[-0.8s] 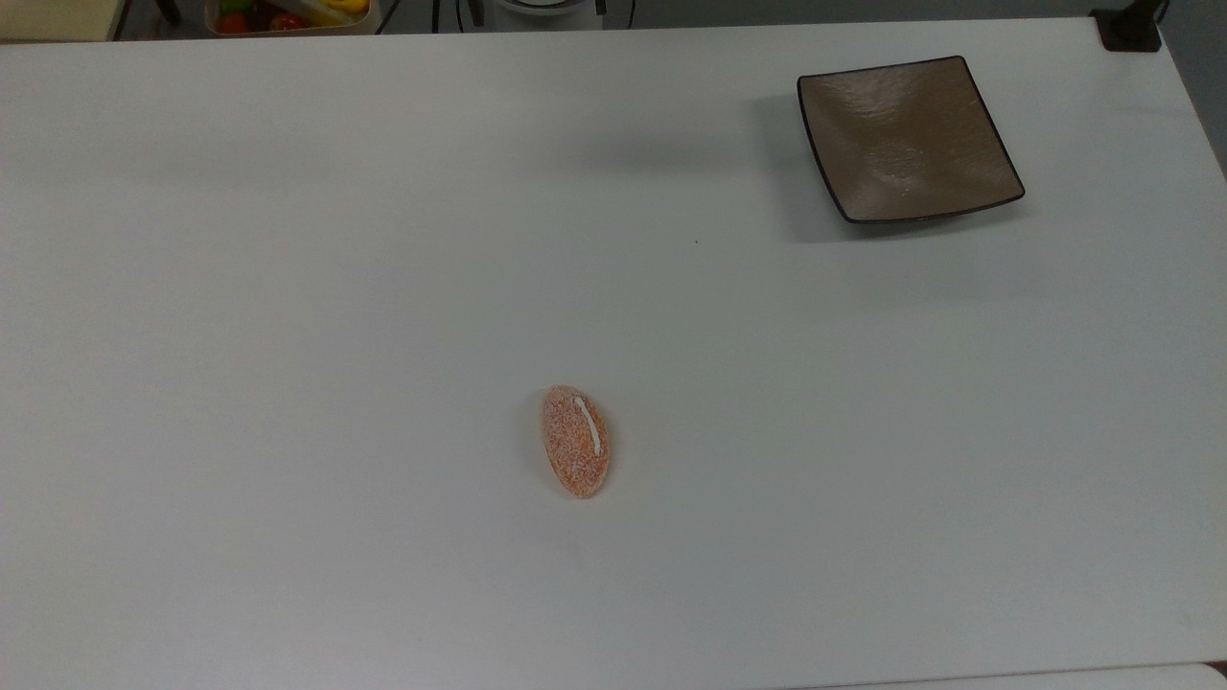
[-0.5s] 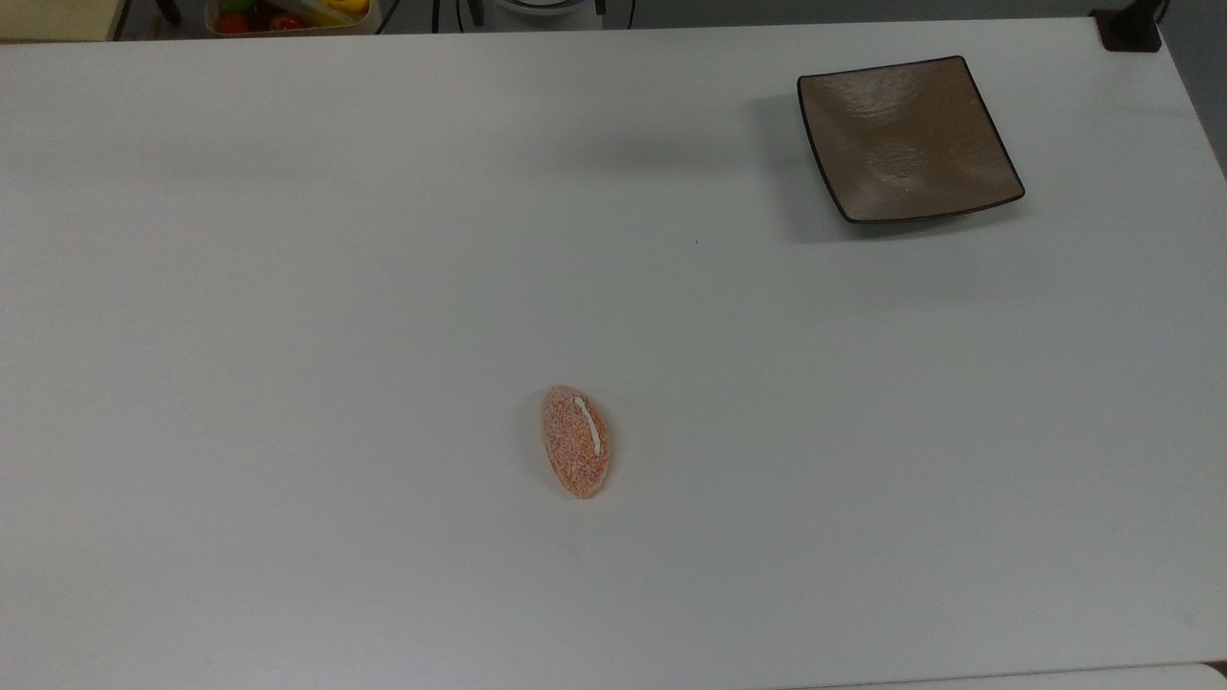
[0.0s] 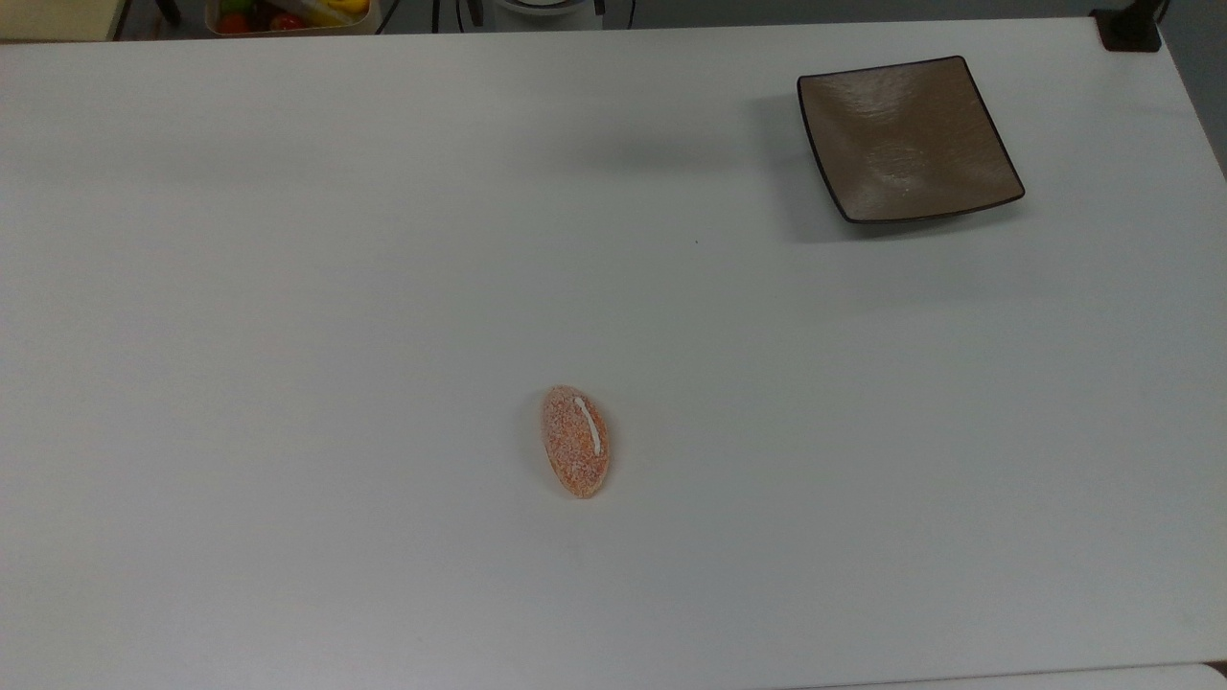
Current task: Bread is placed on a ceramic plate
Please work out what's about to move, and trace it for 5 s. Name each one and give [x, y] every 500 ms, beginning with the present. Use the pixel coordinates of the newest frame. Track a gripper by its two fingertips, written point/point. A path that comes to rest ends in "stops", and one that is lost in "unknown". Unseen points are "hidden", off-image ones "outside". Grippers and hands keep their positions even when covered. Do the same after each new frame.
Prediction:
gripper: [483, 21]/[593, 11] [476, 28]/[584, 8] [478, 44]/[583, 23] [478, 109]/[584, 89] [482, 246]/[588, 229] [497, 344]/[596, 327] [535, 387]/[626, 369] [540, 415]/[626, 397] [537, 426]/[621, 407] [549, 429]/[614, 413] [572, 431]/[593, 425]

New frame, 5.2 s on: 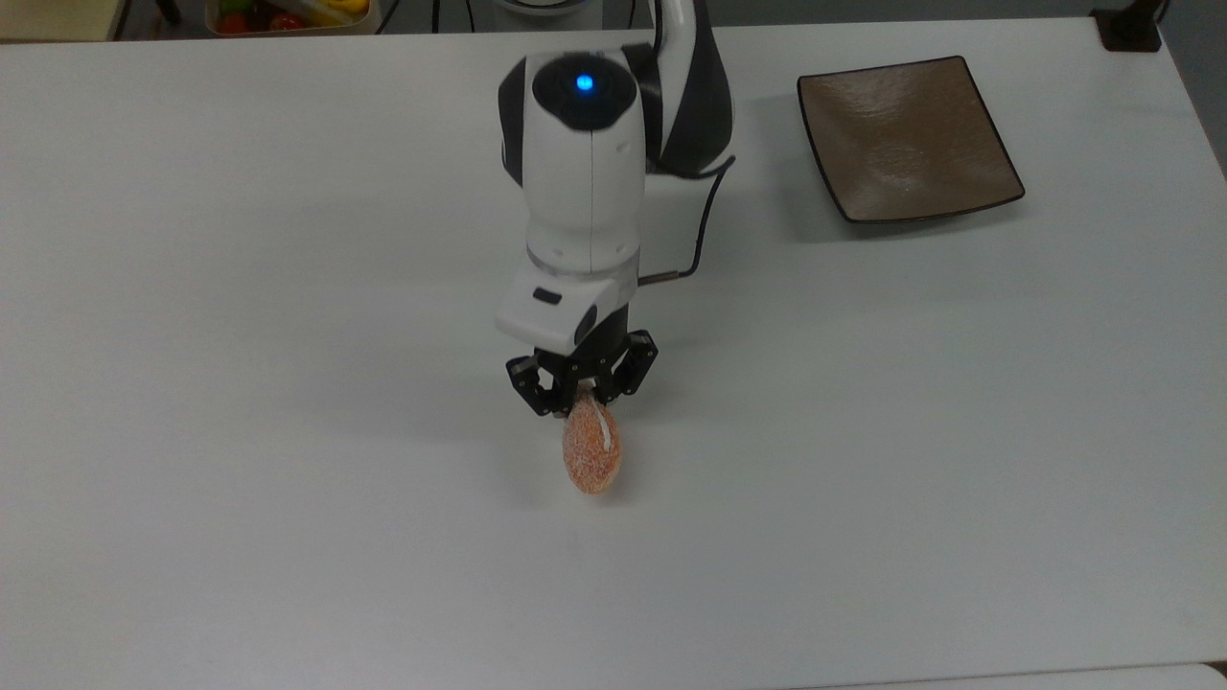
oval bread roll: [591, 439] [575, 302] [573, 130] [661, 42] [810, 7] [934, 54] [934, 119] [921, 141] stops
gripper: [571, 427]/[594, 421] [554, 295]/[580, 289] [552, 120]/[578, 114] [633, 33]/[658, 23] outside [908, 41]/[932, 32] [914, 105]/[935, 98] [898, 131]/[943, 119] [899, 122]/[972, 105] [850, 44]/[943, 33] outside

